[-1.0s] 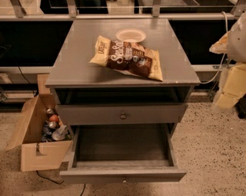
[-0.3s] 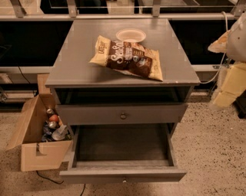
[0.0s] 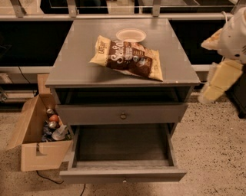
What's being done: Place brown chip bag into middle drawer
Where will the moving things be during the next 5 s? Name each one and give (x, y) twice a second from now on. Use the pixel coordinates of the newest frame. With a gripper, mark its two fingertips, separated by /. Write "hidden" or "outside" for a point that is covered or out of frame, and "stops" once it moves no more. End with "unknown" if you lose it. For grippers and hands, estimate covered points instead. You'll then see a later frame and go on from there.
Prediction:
brown chip bag: (127, 59) (127, 59) (127, 59) (127, 59) (127, 59) (127, 59) (127, 59) (127, 59) (126, 59) (121, 59) (121, 59)
robot gripper with yellow fingers: (202, 100)/(201, 45) (185, 91)/(189, 43) (167, 85)/(175, 43) (163, 84)/(171, 41) (154, 81)/(163, 40) (145, 78)/(155, 40) (140, 76)/(150, 41) (135, 74)/(145, 43) (131, 70)/(141, 45) (126, 64)/(131, 53) (128, 61)/(132, 56)

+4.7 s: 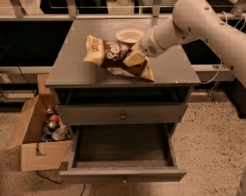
brown chip bag: (119, 59) (123, 59) (126, 60) (131, 67) (144, 87) (144, 117) (142, 126) (140, 130) (137, 135) (134, 139) (131, 142)
robot gripper with yellow fingers: (124, 62)/(128, 56) (130, 61)/(134, 55) (136, 59)/(139, 55) (140, 65)/(143, 61) (152, 85)/(155, 80) (152, 115)/(154, 109) (149, 125)/(152, 119) (147, 129)/(150, 124) (143, 134)/(147, 129) (140, 139)/(143, 134) (137, 143)/(140, 138)

